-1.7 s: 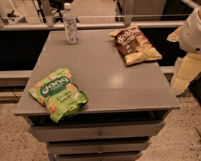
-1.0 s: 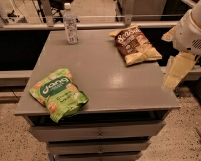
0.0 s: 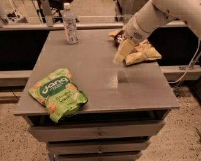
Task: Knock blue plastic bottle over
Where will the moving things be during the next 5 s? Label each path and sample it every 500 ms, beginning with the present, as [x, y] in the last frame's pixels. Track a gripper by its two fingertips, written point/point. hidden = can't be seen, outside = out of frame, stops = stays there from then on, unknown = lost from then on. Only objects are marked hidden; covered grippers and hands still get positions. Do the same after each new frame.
robot gripper: [116, 63]/[123, 29] [114, 63]/[122, 29] [106, 61]/[117, 32] [95, 52]/[108, 29] [85, 44]/[98, 25] [76, 37]/[87, 22] [70, 33]/[80, 20] [63, 31]/[73, 18] [58, 31]/[67, 19] [57, 29]/[63, 22] [62, 28]/[66, 22]

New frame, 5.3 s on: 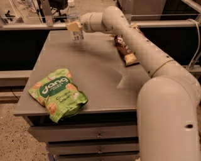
clear plastic water bottle: [75, 23] [86, 23] [96, 25] [94, 32] [92, 39] [88, 45] [82, 50] [81, 52] stops
robot gripper: [67, 26]/[71, 20] [78, 28]/[81, 21] [88, 31]/[89, 23] [87, 38]/[88, 30] [87, 46]/[87, 37] [85, 53]/[84, 43] [78, 58]/[78, 47] [78, 62]/[77, 44] [81, 65]/[80, 40] [85, 63]/[87, 37] [95, 62]/[102, 34]

